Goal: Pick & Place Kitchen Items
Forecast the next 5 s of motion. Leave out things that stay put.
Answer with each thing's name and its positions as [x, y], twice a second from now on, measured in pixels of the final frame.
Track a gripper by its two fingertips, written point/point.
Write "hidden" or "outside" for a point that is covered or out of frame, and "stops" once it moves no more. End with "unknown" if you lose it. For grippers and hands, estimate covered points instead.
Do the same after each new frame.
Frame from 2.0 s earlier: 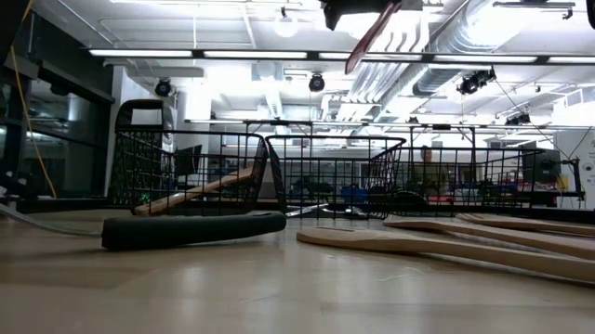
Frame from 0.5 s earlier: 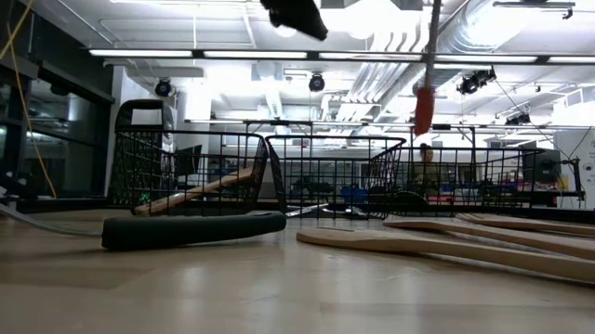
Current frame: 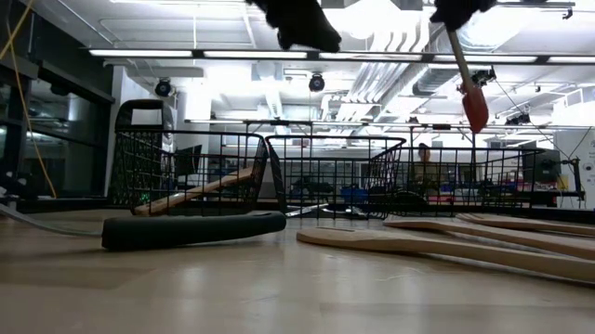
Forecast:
red spatula with wooden handle: [463, 69] [449, 100] [434, 131] [430, 147] [441, 156] [434, 177] stops
robot's left gripper: [337, 48]/[338, 40] [296, 54]/[296, 45] [238, 51]/[235, 39] [225, 45]/[220, 31] [225, 46]/[221, 32] [225, 47]/[220, 33] [225, 48]/[220, 34] [225, 48]/[220, 34] [225, 48]/[220, 34] [223, 55]/[219, 43] [224, 55]/[220, 43]
robot's right gripper: [432, 19]/[435, 17] [412, 61]/[414, 58] [400, 110]/[401, 107] [397, 132]/[397, 129] [411, 147]/[409, 144] [413, 151]/[409, 142] [409, 136]/[408, 127] [413, 95]/[418, 92] [411, 66]/[416, 74] [433, 63]/[437, 79] [548, 126]/[562, 138]

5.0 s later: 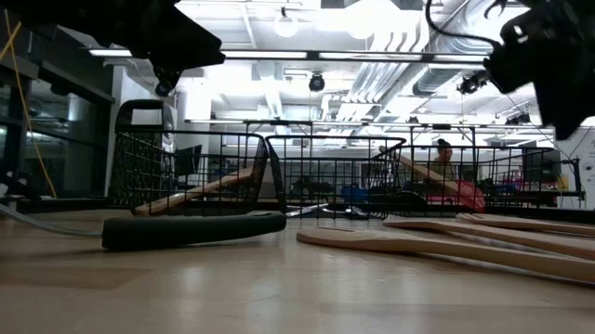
flat wooden spatula: [537, 225] [537, 225] [537, 225] [537, 225] [537, 225] [539, 225] [530, 208] [520, 175] [513, 128] [474, 100] [406, 64]
robot's left gripper: [224, 55]/[220, 43] [224, 55]/[220, 43] [234, 46]/[231, 40] [220, 77]/[217, 72] [219, 74]/[216, 69] [219, 75]/[216, 70] [219, 79]/[215, 74] [219, 79]/[215, 74] [219, 79]/[215, 74] [218, 81]/[215, 75] [220, 71]/[216, 65]
robot's right gripper: [548, 126]/[562, 138] [572, 182]/[593, 185] [565, 214]/[592, 213] [558, 220]/[584, 217] [564, 239]/[592, 237] [582, 240]/[593, 239] [577, 232]/[584, 231] [512, 174]/[517, 178] [484, 117]/[487, 125] [429, 69]/[430, 77] [386, 7]/[387, 16]

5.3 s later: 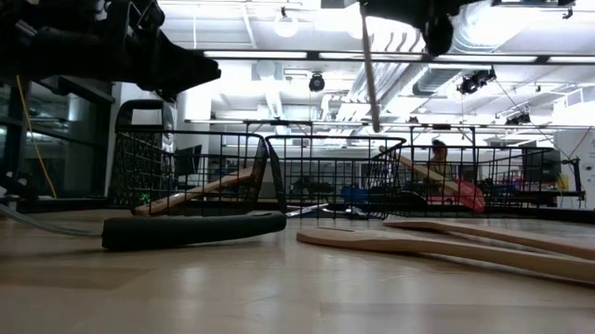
flat wooden spatula: [365, 42] [316, 42] [304, 40] [303, 39] [295, 38] [287, 37] [260, 25] [219, 16] [216, 47] [218, 92] [212, 124]
robot's left gripper: [220, 70]/[217, 64] [236, 35]/[228, 15] [293, 30]/[291, 4] [316, 40]/[318, 15] [313, 48]/[314, 41] [312, 54]/[312, 47] [277, 17]/[275, 8] outside [223, 58]/[225, 55] [211, 112]/[216, 112] [200, 139]/[206, 139]
robot's right gripper: [360, 1]/[361, 8] outside/[323, 4] outside outside outside outside/[317, 5] outside/[336, 18] [344, 2]/[348, 24] [346, 15]/[350, 37] [346, 20]/[350, 41] [349, 30]/[353, 51]

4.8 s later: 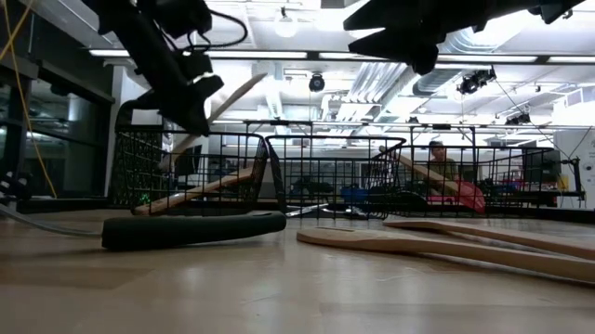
flat wooden spatula: [213, 118] [210, 133] [206, 145] [201, 152] [200, 154] [198, 163] [196, 177] [194, 183] stops
robot's left gripper: [203, 133]/[209, 133] [198, 149]/[204, 149] [194, 160]/[200, 161] [189, 167]/[195, 167] [188, 169]/[194, 169] [185, 172]/[191, 172] [185, 174]/[194, 174] [186, 174]/[192, 174] [190, 172]/[190, 172] [198, 152]/[198, 152] [218, 114]/[218, 114]
robot's right gripper: [347, 25]/[352, 46] [349, 32]/[353, 53] [349, 32]/[353, 53] [349, 31]/[353, 53] [349, 33]/[354, 54] [349, 33]/[354, 54] [349, 33]/[354, 54] [349, 33]/[354, 54] [349, 36]/[355, 57] [352, 44]/[357, 64] [356, 36]/[363, 64]

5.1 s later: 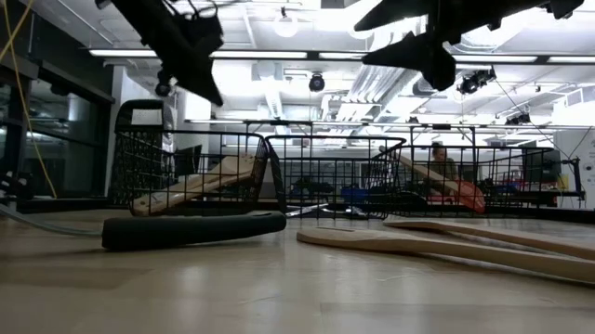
robot's left gripper: [222, 105]/[222, 105] [238, 81]/[238, 81] [231, 56]/[231, 56] [221, 43]/[221, 43] [188, 18]/[188, 18] [183, 18]/[183, 18] [184, 25]/[184, 25] stops
robot's right gripper: [358, 29]/[365, 58] [372, 27]/[378, 47] outside/[380, 17] [376, 14]/[381, 32] [374, 14]/[378, 32] [360, 16]/[364, 34] [392, 65]/[400, 80] [431, 120]/[453, 137] [442, 154]/[469, 172] [428, 142]/[456, 165] [434, 156]/[467, 173]

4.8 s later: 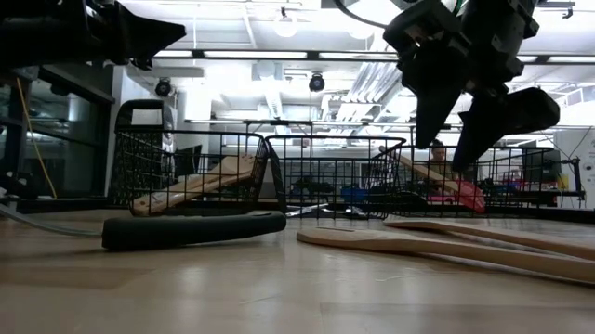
long wooden spoon: [497, 235] [496, 235] [495, 235] [494, 235] [493, 235] [491, 235] [479, 176] [468, 103] [458, 57] [480, 20] [497, 3]
robot's left gripper: [184, 27]/[184, 27] [184, 27]/[184, 27] [185, 29]/[185, 29] [185, 36]/[185, 36] [185, 37]/[185, 37] [185, 44]/[185, 44] [185, 48]/[185, 48] stops
robot's right gripper: [425, 147]/[456, 168] [450, 172]/[484, 181] [453, 215]/[489, 218] [446, 204]/[483, 207] [442, 238]/[480, 238] [456, 254]/[476, 252] [459, 218]/[470, 218] [422, 99]/[429, 104] [420, 52]/[425, 60] outside outside

